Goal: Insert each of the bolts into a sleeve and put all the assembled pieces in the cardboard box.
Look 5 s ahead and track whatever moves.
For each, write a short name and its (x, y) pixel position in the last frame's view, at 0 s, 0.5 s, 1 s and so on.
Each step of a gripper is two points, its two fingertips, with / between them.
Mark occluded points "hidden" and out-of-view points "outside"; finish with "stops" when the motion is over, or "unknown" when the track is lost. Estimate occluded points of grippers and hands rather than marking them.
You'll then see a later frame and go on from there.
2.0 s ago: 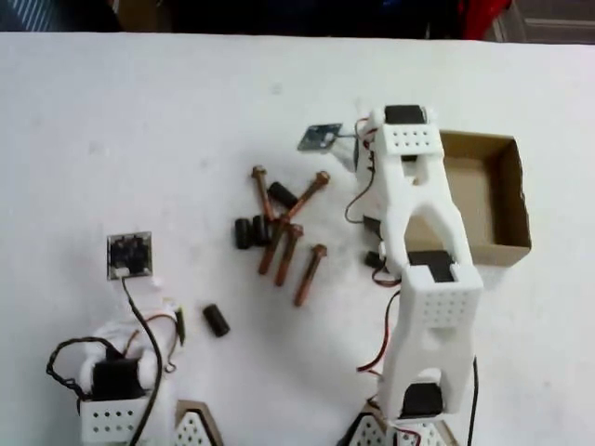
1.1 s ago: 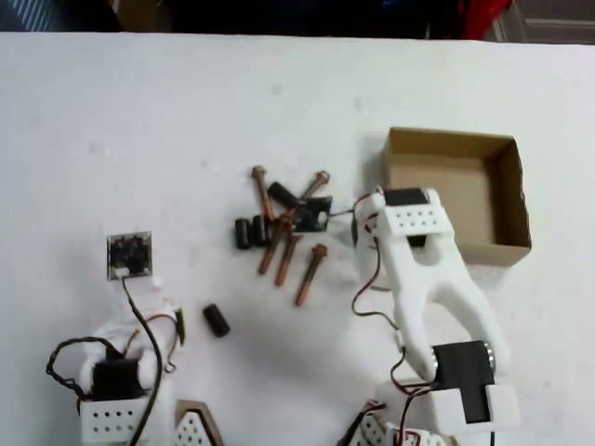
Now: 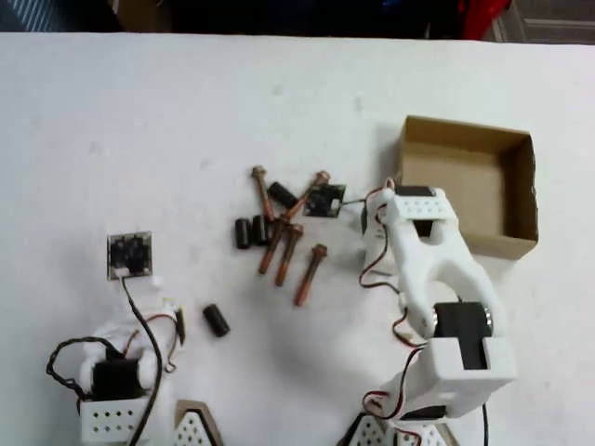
left gripper: (162, 316)/(178, 313) (162, 316)/(178, 313) (162, 316)/(178, 313) (162, 303)/(175, 306) (154, 272)/(162, 276) (141, 256)/(147, 261) (147, 258)/(156, 264) (195, 253)/(209, 264) (239, 233)/(258, 248) (253, 224)/(276, 238) (263, 217)/(289, 231)
right gripper: (377, 271)/(381, 248) (377, 269)/(382, 251) (366, 256)/(377, 239) (348, 250)/(363, 234) (339, 252)/(356, 238) (336, 254)/(354, 240) (347, 247)/(365, 235) (363, 240)/(382, 231) (370, 238)/(390, 230) stops

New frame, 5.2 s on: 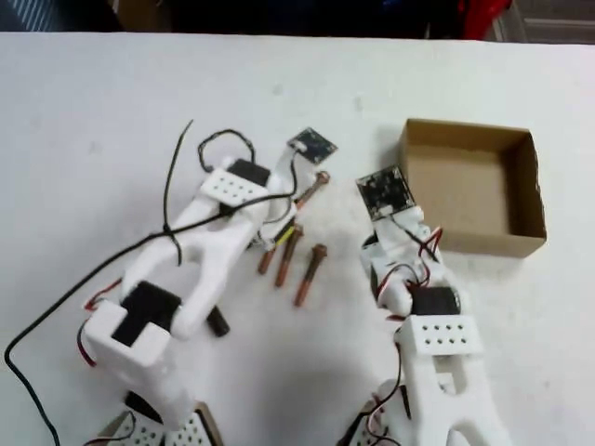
copper bolt: (288, 255) (288, 255) (288, 254) (287, 251) (283, 245) (283, 244) hidden hidden hidden (195, 193) (193, 185)
left gripper: (267, 215)/(294, 229) (280, 222)/(310, 234) (284, 221)/(314, 232) (288, 228)/(315, 238) (290, 231)/(304, 241) (286, 226)/(300, 235) (270, 201)/(284, 209) (250, 182)/(264, 188) (218, 183)/(233, 188) (186, 184)/(201, 189) (183, 175)/(201, 178)
right gripper: (370, 238)/(390, 230) (370, 238)/(390, 230) (370, 238)/(390, 230) (370, 238)/(390, 230) (370, 238)/(390, 230) (370, 238)/(389, 230) (369, 240)/(389, 231) (364, 242)/(383, 233) (339, 246)/(357, 235) (314, 250)/(331, 237) (288, 241)/(306, 227)

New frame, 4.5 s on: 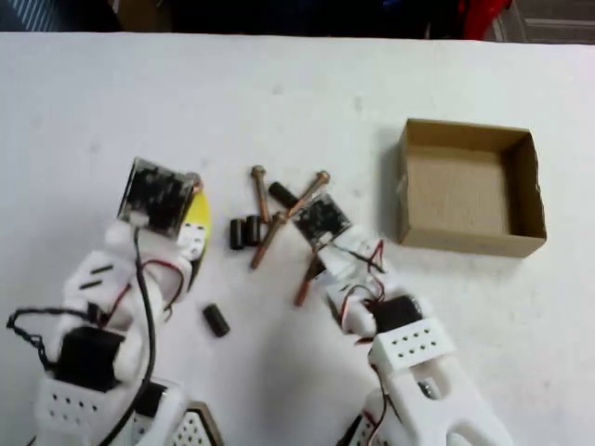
black sleeve: hidden hidden (268, 230) (272, 234) (277, 239) (280, 242) (280, 242) (280, 242) (280, 242) (285, 244) (287, 242)
copper bolt: (195, 193) (193, 185) (191, 176) (211, 172) (237, 169) (255, 167) (262, 168) (268, 179) (281, 185) stops
left gripper: (186, 184)/(201, 189) (183, 175)/(201, 178) (181, 166)/(201, 168) (202, 162)/(222, 164) (230, 158)/(249, 161) (249, 156)/(268, 159) (256, 156)/(275, 160) (262, 167)/(281, 171) (274, 174)/(294, 179) (278, 172)/(297, 177) (278, 171)/(297, 176)
right gripper: (314, 250)/(331, 237) (288, 241)/(306, 227) (261, 232)/(281, 217) (259, 234)/(280, 220) (264, 239)/(285, 225) (267, 242)/(288, 228) (267, 242)/(288, 228) (268, 243)/(288, 228) (269, 243)/(290, 228) (277, 245)/(296, 231) (280, 242)/(298, 229)

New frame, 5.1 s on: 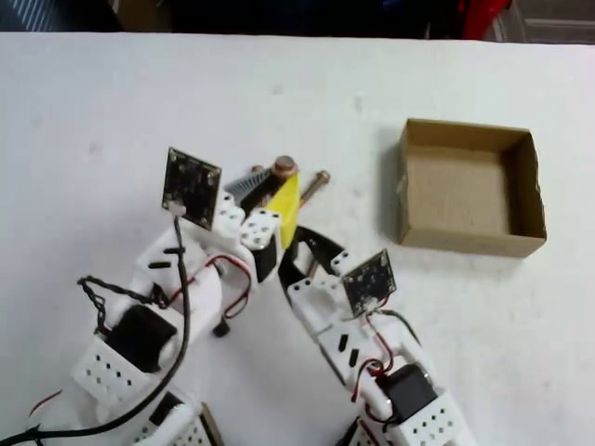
copper bolt: (284, 182) (284, 182) (288, 195) (286, 211) (288, 230) (288, 230) (288, 230) (288, 230) (289, 230) (292, 233) (296, 237)
left gripper: (278, 171)/(297, 176) (278, 171)/(297, 176) (282, 185)/(301, 189) (281, 202)/(300, 206) (281, 219)/(301, 226) (275, 217)/(302, 224) (270, 214)/(303, 223) (270, 209)/(304, 222) (270, 208)/(305, 222) (269, 208)/(315, 227) (266, 207)/(328, 233)

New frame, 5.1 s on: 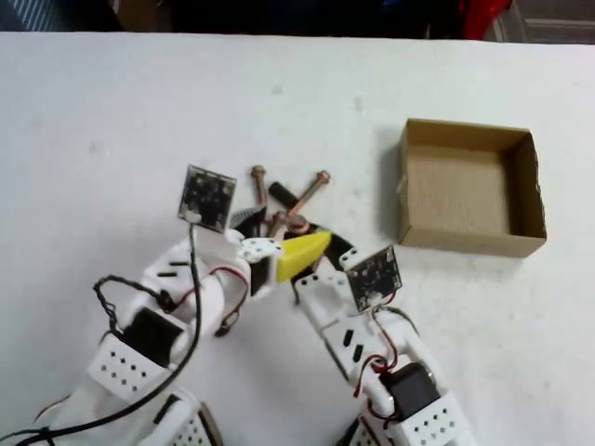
black sleeve: (296, 243) (296, 243) (296, 243) (296, 246) (297, 247) (297, 247) (312, 241) (350, 225) (389, 209) hidden (452, 177)
copper bolt: (297, 238) (296, 238) (296, 239) (296, 241) (297, 242) (297, 242) (312, 236) (351, 219) (390, 203) (443, 166) (449, 176)
left gripper: (266, 207)/(330, 234) (218, 163)/(261, 172) (180, 190)/(191, 197) (178, 228)/(193, 236) (179, 251)/(199, 259) (184, 251)/(207, 259) (188, 251)/(211, 260) (190, 251)/(213, 261) stops
right gripper: (285, 237)/(308, 225) (284, 237)/(308, 225) (284, 237)/(308, 226) (285, 239)/(308, 228) (285, 241)/(308, 230) (285, 241)/(308, 230) (301, 233)/(324, 223) (340, 215)/(364, 208) (378, 196)/(403, 193) (432, 165)/(455, 166) (440, 172)/(467, 175)

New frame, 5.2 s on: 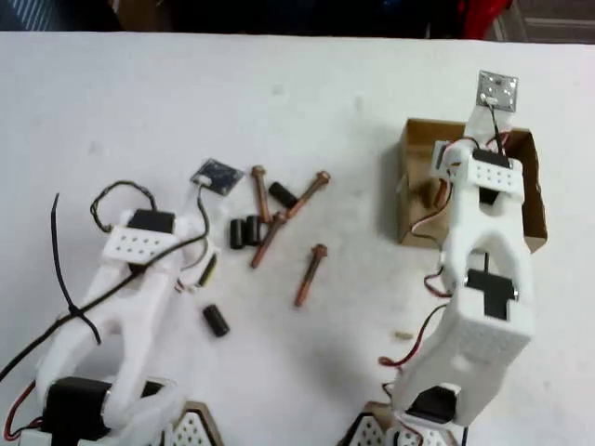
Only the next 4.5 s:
left gripper: (192, 251)/(217, 260) (188, 261)/(212, 270) (185, 272)/(207, 280) (179, 281)/(199, 288) (164, 283)/(183, 287) (146, 283)/(165, 285) (127, 286)/(145, 285) (105, 295)/(123, 292) (83, 306)/(99, 300) (65, 314)/(81, 307)
right gripper: (439, 178)/(468, 182) (422, 176)/(450, 178) (406, 173)/(432, 173) (384, 179)/(409, 177) (340, 220)/(361, 211) (317, 246)/(336, 233) (288, 267)/(305, 251) (265, 287)/(281, 269) (244, 306)/(259, 287) (227, 321)/(241, 302)

